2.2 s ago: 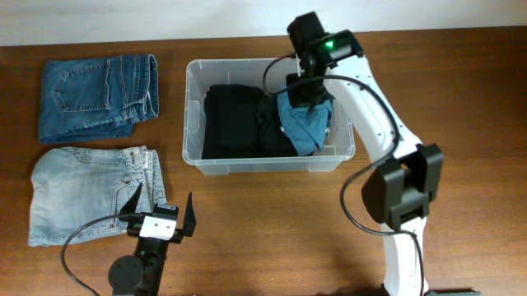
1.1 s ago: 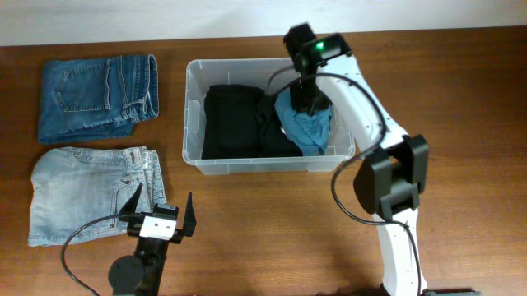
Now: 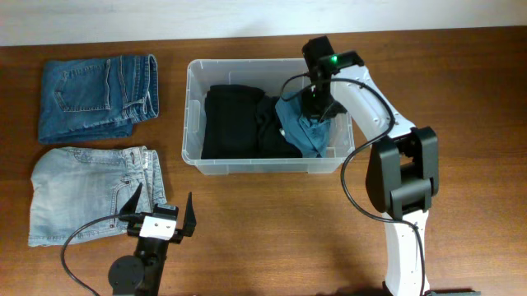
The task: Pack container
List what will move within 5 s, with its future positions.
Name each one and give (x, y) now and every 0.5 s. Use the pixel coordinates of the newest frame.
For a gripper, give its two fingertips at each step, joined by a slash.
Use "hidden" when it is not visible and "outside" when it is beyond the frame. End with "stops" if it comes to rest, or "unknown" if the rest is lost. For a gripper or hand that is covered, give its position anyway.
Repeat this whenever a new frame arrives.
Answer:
robot's right gripper: (318, 116)/(322, 116) (321, 107)/(326, 106) (316, 140)/(320, 140) (308, 108)/(314, 108) (309, 100)/(316, 100) (315, 128)/(321, 128) (306, 86)/(316, 86) (304, 101)/(307, 101) (309, 106)/(311, 106) (314, 109)/(317, 109) (315, 123)/(317, 123)

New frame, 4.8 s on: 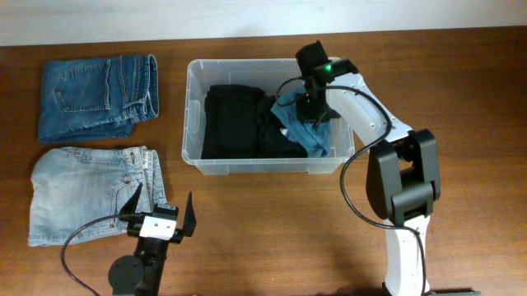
robot's left gripper: (142, 186)/(188, 194) (142, 186)/(188, 194) (142, 186)/(188, 194) (142, 186)/(188, 194) (142, 186)/(187, 194) (142, 186)/(187, 194) (141, 185)/(187, 193) (102, 176)/(160, 176) (70, 113)/(127, 119) (10, 142)/(64, 134) outside/(43, 178)
robot's right gripper: (313, 119)/(316, 119) (317, 114)/(323, 113) (343, 89)/(389, 94) (452, 110)/(496, 135) (461, 115)/(504, 143) stops

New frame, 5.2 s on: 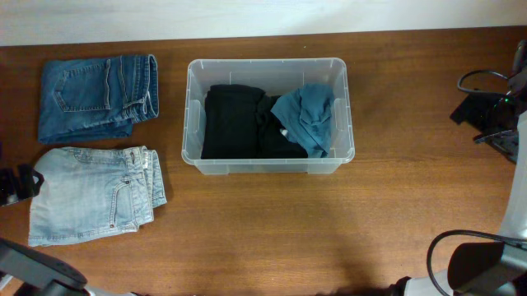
light blue folded jeans: (94, 194) (94, 194) (94, 194) (94, 194) (94, 194) (101, 190) (109, 185) (110, 181) (95, 173) (36, 133) (86, 81)
robot's left gripper: (2, 192)/(43, 179) (14, 198)/(50, 184) (17, 214)/(48, 197) (32, 213)/(59, 196) (39, 213)/(63, 196) (53, 204)/(77, 188) (63, 196)/(78, 188) (72, 193)/(73, 193) (47, 165)/(47, 164) outside (29, 30)/(30, 30)

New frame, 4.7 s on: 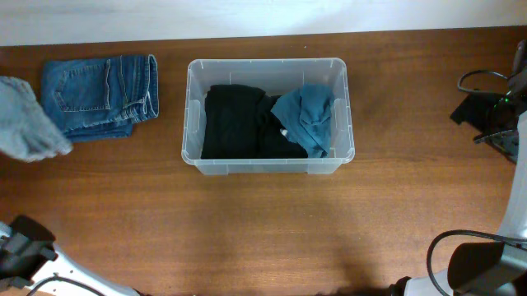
light blue folded jeans: (18, 119) (132, 56) (208, 64) (284, 72) (321, 79) (306, 96) (298, 106) (315, 82) (333, 76) (335, 84) (336, 93)
robot's left gripper: outside (102, 12)/(103, 12) (285, 30)/(286, 31) (327, 33)/(328, 33) (334, 36)/(335, 37) (322, 58)/(323, 58) (317, 76)/(318, 77) (318, 37)/(320, 37) (346, 29)/(348, 30) (370, 43)/(371, 44) (367, 56)/(368, 57)

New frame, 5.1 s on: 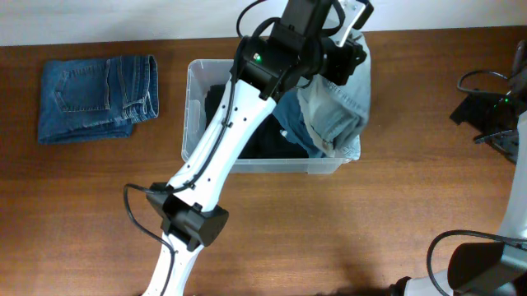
light blue folded jeans: (336, 95) (309, 99) (284, 107) (263, 102) (260, 104) (256, 101) (281, 93) (334, 90) (398, 85) (369, 105) (348, 108)
robot's left gripper: (360, 58)/(362, 58) (324, 57)/(325, 57) (280, 83)/(281, 83) (228, 84)/(229, 83) (222, 99)/(223, 98) (233, 87)/(233, 87) (291, 45)/(292, 45) (368, 47)/(369, 47) (409, 54)/(410, 55) (377, 73)/(378, 73) (364, 57)/(365, 57)

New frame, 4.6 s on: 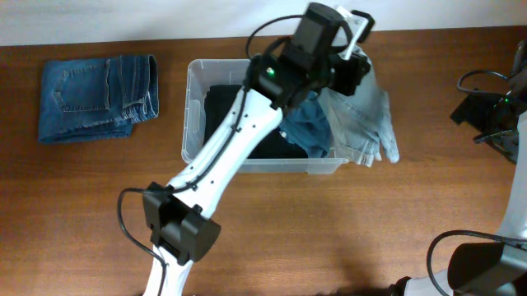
blue crumpled garment: (305, 118) (305, 118) (305, 118) (304, 118) (298, 118) (295, 118) (292, 118) stops
light blue folded jeans: (359, 110) (345, 107) (331, 104) (312, 103) (273, 109) (262, 112) (257, 114) (254, 116) (253, 118) stops
clear plastic bin: (268, 116) (268, 116) (268, 116) (267, 116) (261, 116) (258, 116) stops
robot's left gripper: (365, 67)/(366, 67) (364, 57)/(365, 58) (308, 66)/(309, 66) (274, 92)/(275, 92) (227, 100)/(228, 100) (215, 108)/(216, 107) (213, 110)/(214, 109) (196, 114)/(223, 103) (202, 82)/(217, 80) (238, 82)/(238, 82) (229, 101)/(229, 101)

